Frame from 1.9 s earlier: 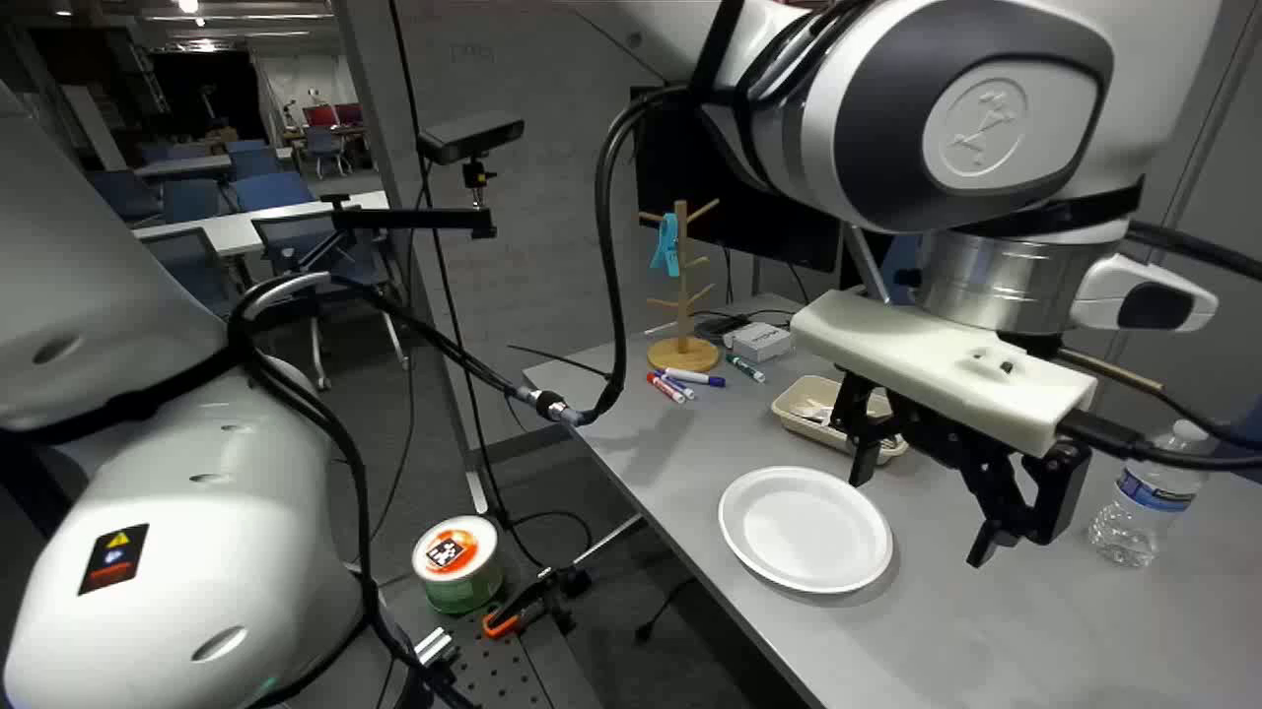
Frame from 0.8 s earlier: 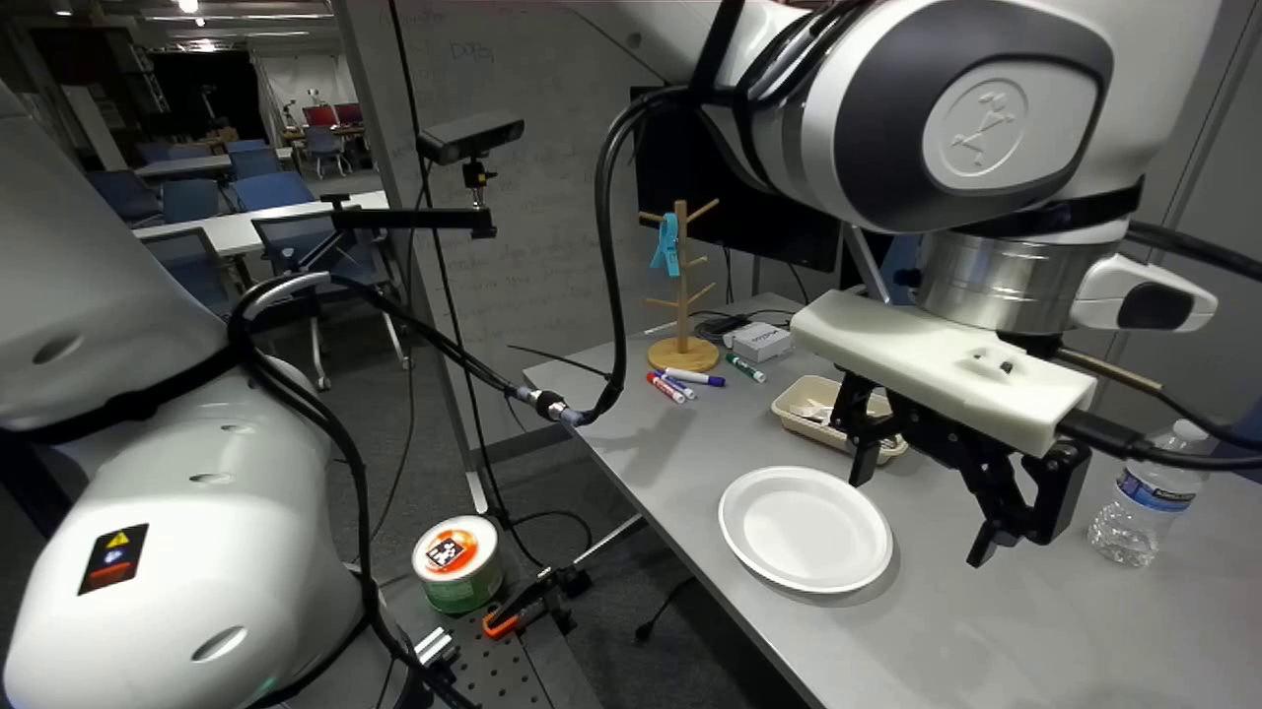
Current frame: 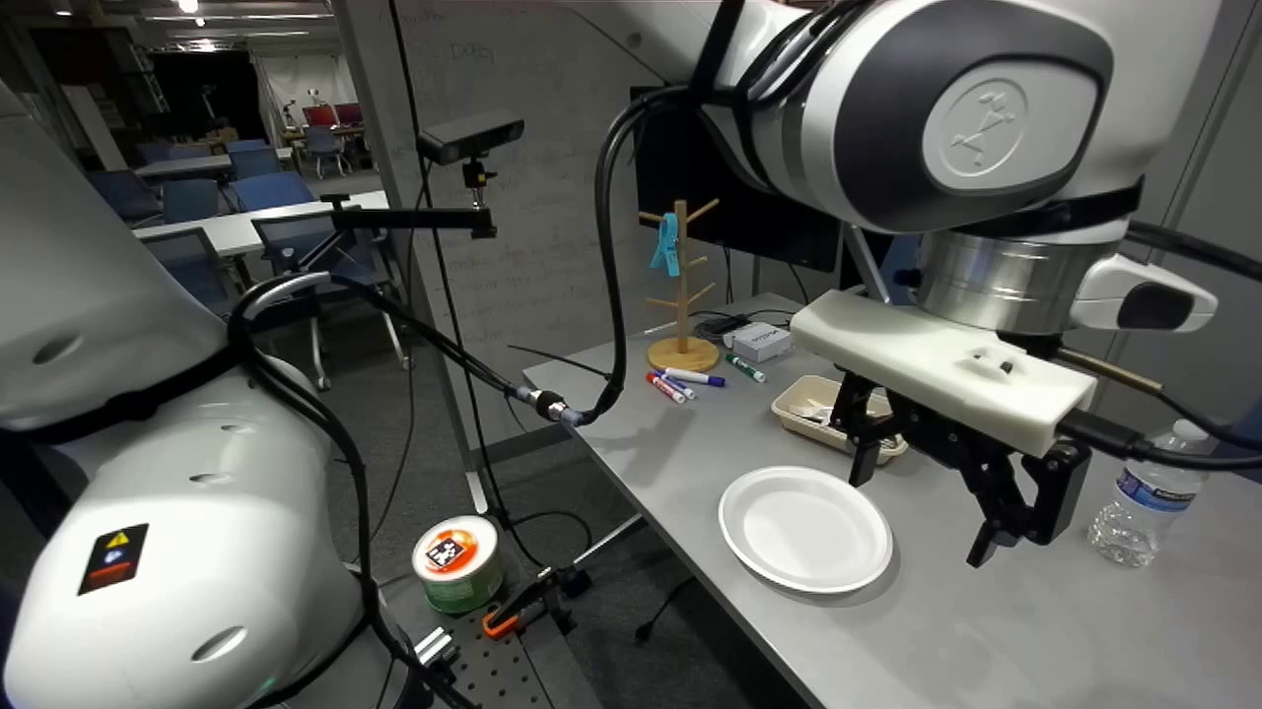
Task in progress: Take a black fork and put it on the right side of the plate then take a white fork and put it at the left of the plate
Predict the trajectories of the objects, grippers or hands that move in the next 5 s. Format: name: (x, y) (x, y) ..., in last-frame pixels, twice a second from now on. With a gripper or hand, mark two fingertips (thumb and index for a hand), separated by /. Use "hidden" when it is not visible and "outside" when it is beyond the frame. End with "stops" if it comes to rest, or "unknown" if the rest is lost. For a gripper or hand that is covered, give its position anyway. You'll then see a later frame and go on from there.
gripper: (977, 560)/(866, 489) (977, 560)/(866, 489) (973, 558)/(862, 489) (933, 512)/(833, 459) (901, 429)/(815, 394) (883, 374)/(807, 350) (883, 364)/(808, 342) (879, 366)/(805, 348) (862, 347)/(795, 341) (863, 350)/(801, 347) (863, 353)/(802, 350)

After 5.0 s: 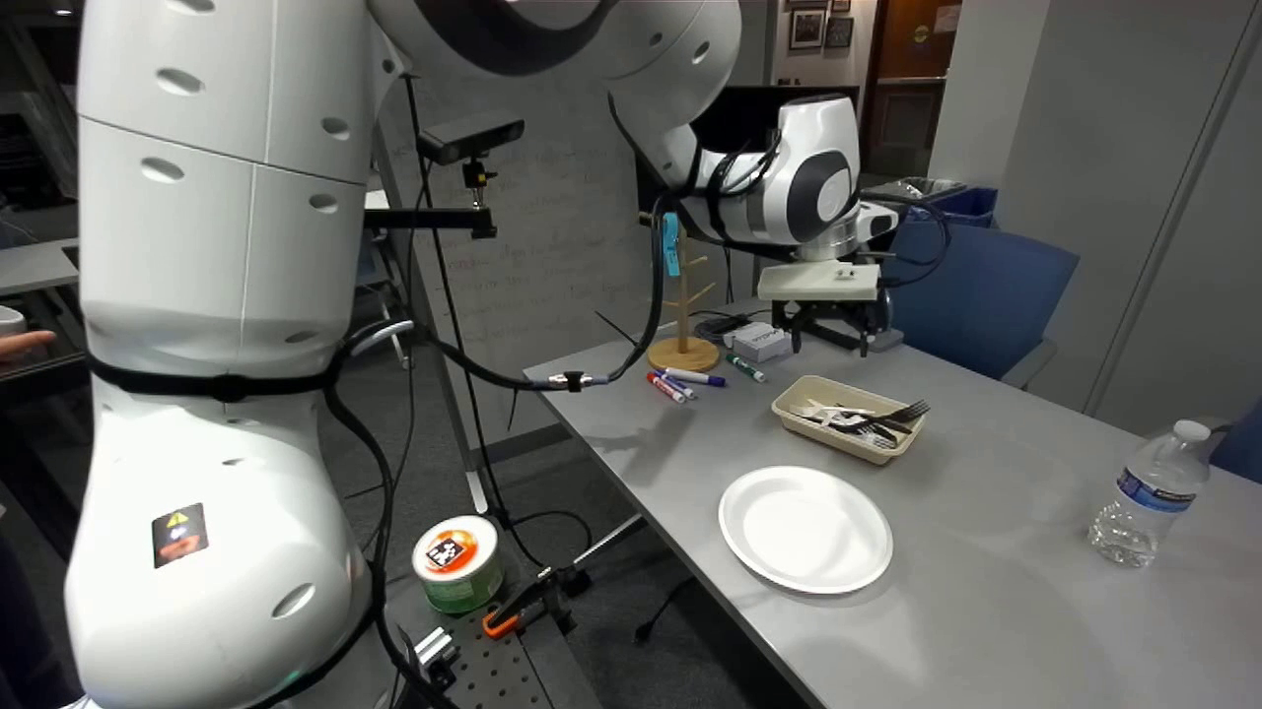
black plastic fork: (879, 420) (879, 420) (879, 420) (879, 420) (879, 420) (879, 420) (880, 420) (880, 421) (883, 416) (909, 401) (937, 449)
operator's hand: (6, 321)/(55, 337) (81, 359)/(124, 380) (104, 367)/(145, 387) (115, 396)/(156, 417) (125, 395)/(168, 416) (128, 397)/(172, 417) (116, 400)/(162, 414) (71, 395)/(141, 390) (6, 349)/(53, 358) outside outside
gripper: (863, 353)/(802, 350) (855, 391)/(795, 393) (869, 391)/(812, 400) (895, 407)/(838, 417) (905, 410)/(849, 420) (907, 417)/(854, 427) (899, 425)/(861, 431) (882, 428)/(876, 429) (885, 414)/(882, 414) (909, 400)/(906, 400) (943, 444)/(939, 444)

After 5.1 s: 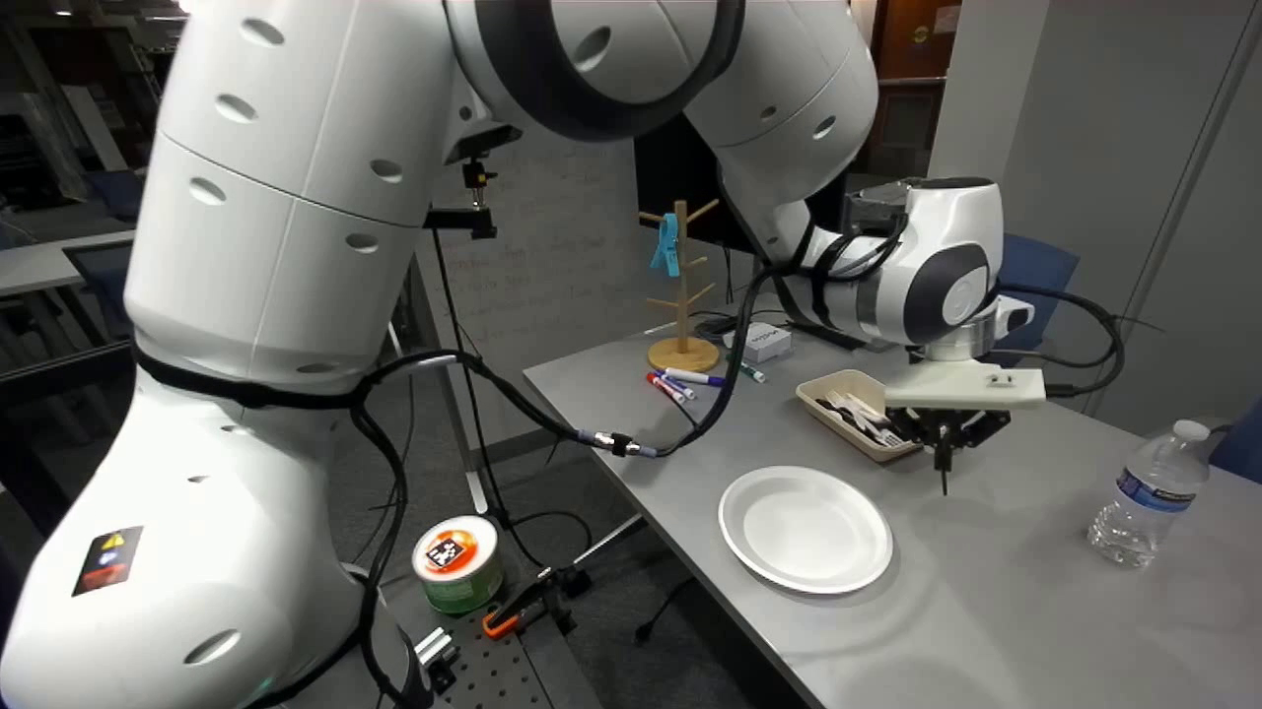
black plastic fork: (944, 463) (904, 529) (864, 549) (864, 550) (864, 563) (891, 586) (919, 609) stops
gripper: (945, 465)/(941, 465) (908, 534)/(904, 532) (862, 556)/(858, 553) (863, 558)/(860, 555) (864, 569)/(861, 566) (865, 571)/(862, 568) (921, 622)/(918, 619) (919, 625)/(916, 622) (907, 617)/(904, 613) (915, 628)/(905, 618) (939, 658)/(891, 609)

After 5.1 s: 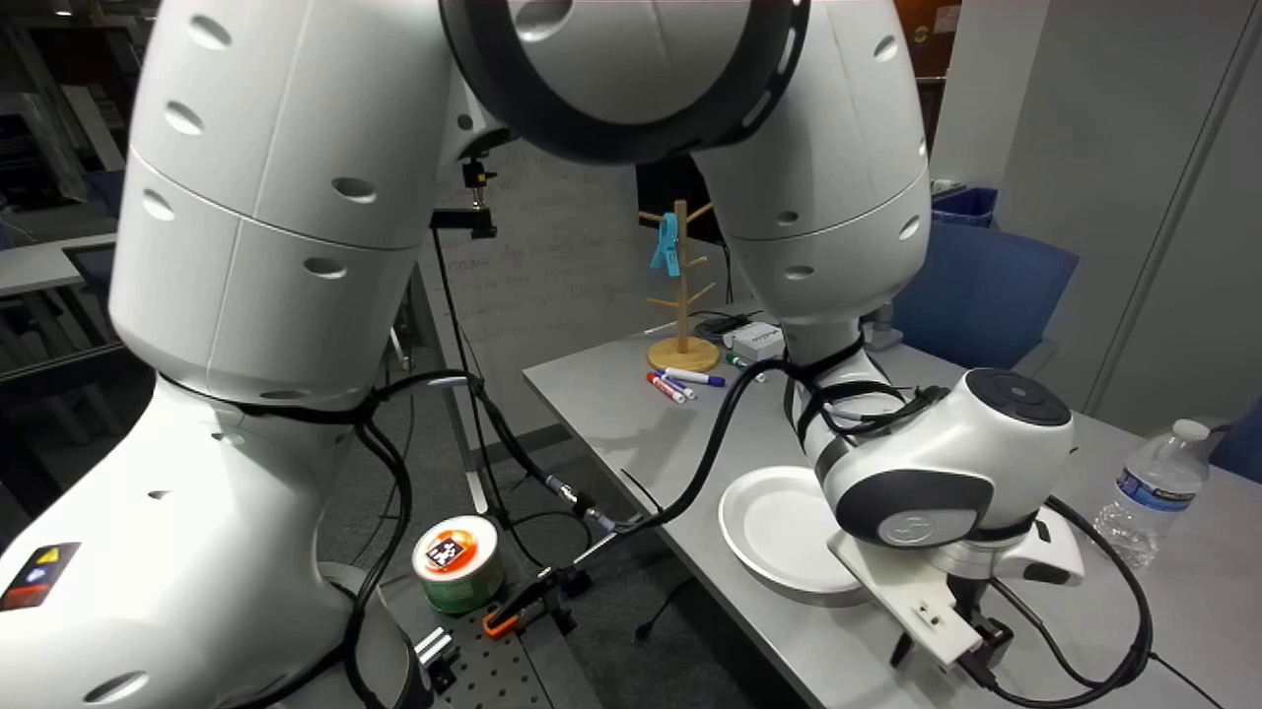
operator's hand: outside outside outside (29, 233)/(76, 249) (89, 231)/(139, 250) (98, 242)/(154, 259) (45, 263)/(116, 274) (116, 272)/(171, 285) (160, 290)/(208, 306) (178, 308)/(225, 327) (141, 321)/(199, 339)
gripper: (944, 663)/(887, 604) (959, 650)/(892, 585) (971, 582)/(901, 528) (945, 493)/(880, 455) (923, 435)/(865, 405) (922, 422)/(869, 394) (925, 435)/(872, 405) (901, 418)/(848, 392) (875, 419)/(826, 394) (873, 428)/(826, 405) (876, 449)/(829, 424)

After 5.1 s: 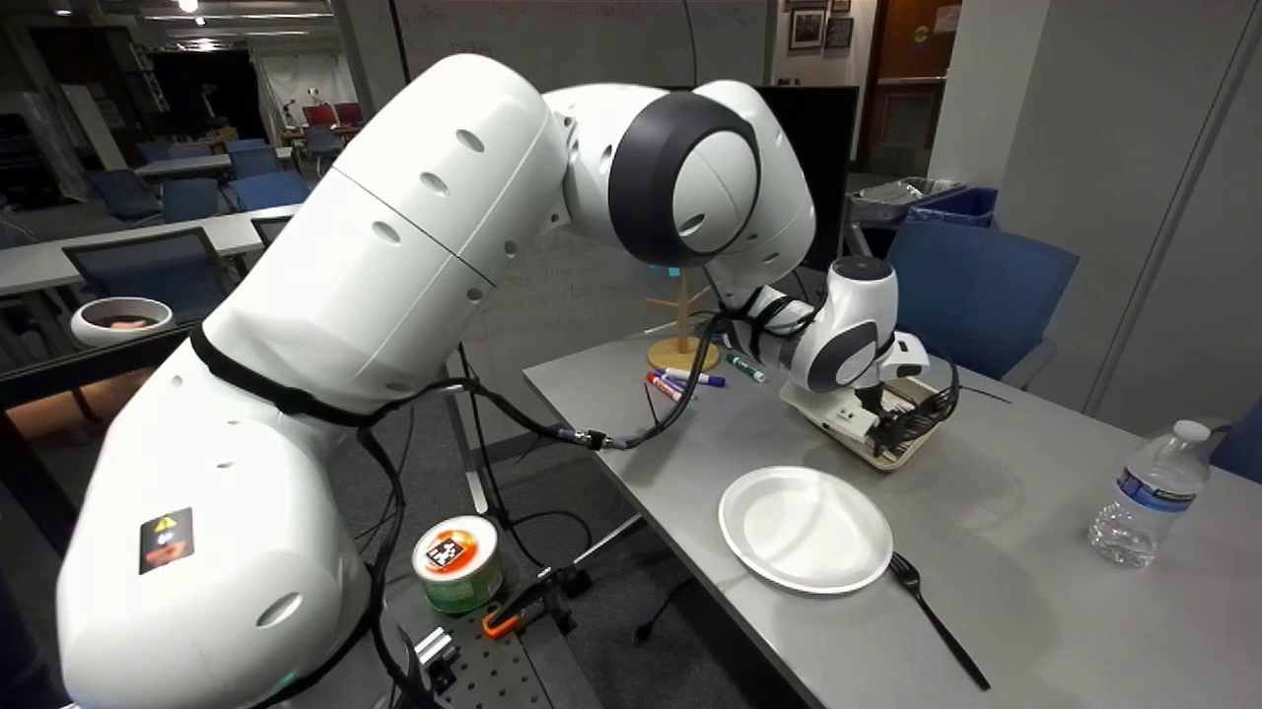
white plastic fork: (874, 421) (881, 423) (881, 423) (881, 423) (882, 425) (883, 427) (873, 427) (847, 430) (830, 433) stops
beige cutlery tray: (874, 421) (886, 421) (889, 421) (889, 421) (890, 423) (891, 425) (878, 425) (848, 429) (830, 434) stops
operator's hand: (136, 323)/(195, 341) (90, 281)/(160, 287) (136, 278)/(199, 280) (201, 300)/(249, 313) (173, 321)/(222, 336) (138, 343)/(189, 358) (99, 350)/(156, 367) (65, 339)/(128, 357) (41, 306)/(109, 309) (60, 297)/(126, 297) (79, 301)/(144, 304)
gripper: (877, 452)/(830, 426) (881, 445)/(834, 419) (875, 420)/(828, 396) (888, 411)/(841, 387) (897, 429)/(850, 405) (902, 456)/(855, 429) (892, 459)/(846, 430) (863, 462)/(816, 434) (849, 469)/(801, 442) (862, 454)/(810, 431) (849, 449)/(800, 429)

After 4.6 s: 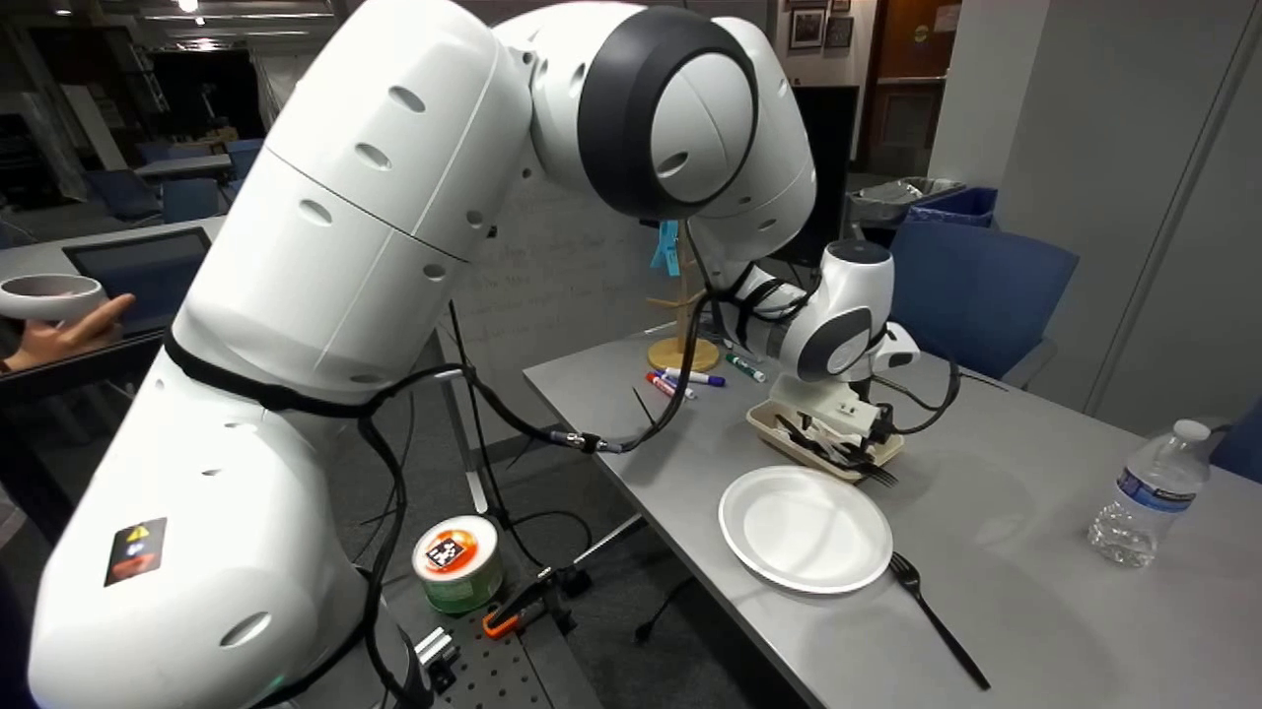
white plastic fork: (826, 433) (826, 433) (826, 435) (825, 439) (828, 423) (834, 403) (794, 418) (746, 444) (723, 462) (726, 469) (728, 476)
operator's hand: (67, 297)/(132, 297) (82, 301)/(146, 306) (93, 301)/(152, 309) (91, 296)/(145, 306) outside outside outside outside outside outside (2, 293)/(28, 315)
gripper: (861, 450)/(809, 428) (847, 450)/(799, 430) (830, 449)/(812, 441) (825, 447)/(823, 446) (831, 436)/(829, 436) (843, 405)/(841, 404) (804, 417)/(801, 416) (739, 448)/(737, 447) (706, 465)/(704, 464) (729, 466)/(727, 464) (740, 479)/(739, 478)

